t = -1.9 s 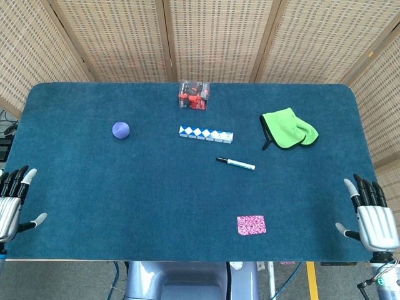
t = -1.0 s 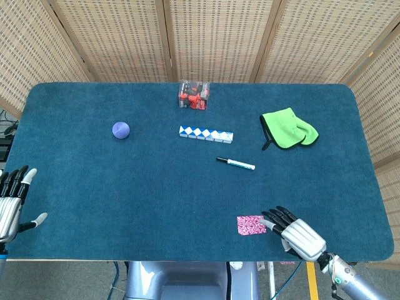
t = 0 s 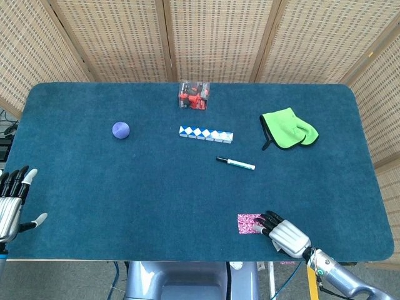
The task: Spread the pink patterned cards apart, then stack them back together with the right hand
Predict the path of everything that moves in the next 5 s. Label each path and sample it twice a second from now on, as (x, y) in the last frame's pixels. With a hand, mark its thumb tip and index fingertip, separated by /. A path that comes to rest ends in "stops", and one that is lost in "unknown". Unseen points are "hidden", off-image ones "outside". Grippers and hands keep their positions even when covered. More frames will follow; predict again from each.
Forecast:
pink patterned card: (251, 223) (256, 209) (262, 193) stops
pink patterned card: (251, 224) (251, 224) (251, 224) (251, 224) (252, 223) (263, 221) (264, 221) (264, 220) (275, 216) (283, 214) (283, 214)
right robot hand: (274, 242)/(254, 227) (274, 228)/(256, 213) (277, 210)/(261, 194) (268, 230)/(249, 215) (267, 242)/(246, 227) (284, 241)/(265, 226) (289, 238)/(270, 222) (285, 239)/(266, 224) (292, 237)/(274, 221) (289, 231)/(273, 210) (273, 235)/(258, 206)

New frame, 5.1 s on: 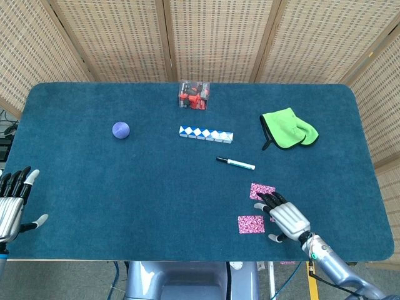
pink patterned card: (251, 224) (251, 224) (251, 224) (251, 224) (251, 224) (251, 223) (252, 216) (257, 200) (265, 192) (269, 192) (270, 193)
right robot hand: (269, 236)/(255, 206) (254, 238)/(243, 212) (252, 234)/(242, 212) (253, 234)/(242, 213) (253, 234)/(242, 213) (253, 232)/(243, 212) (253, 227)/(244, 206) (257, 211)/(251, 190) (264, 197)/(262, 185) (266, 197)/(265, 186) (268, 199)/(266, 185)

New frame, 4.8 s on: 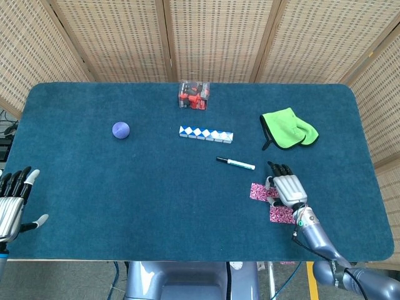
right robot hand: (268, 198)/(267, 187) (267, 201)/(264, 182) (267, 203)/(262, 177) (271, 208)/(267, 175) (283, 220)/(280, 193) (282, 226)/(277, 201) (282, 226)/(278, 202) (281, 225)/(278, 203) (281, 224)/(279, 204) stops

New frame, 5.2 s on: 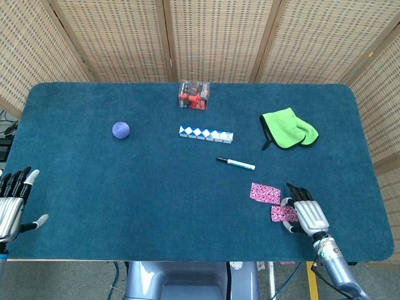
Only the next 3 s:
pink patterned card: (284, 214) (276, 203) (265, 194) stops
right robot hand: (284, 222)/(281, 205) (276, 212)/(274, 194) (264, 201)/(262, 184) (265, 200)/(263, 184) (266, 202)/(265, 187) (265, 203)/(264, 183) (264, 203)/(262, 181)

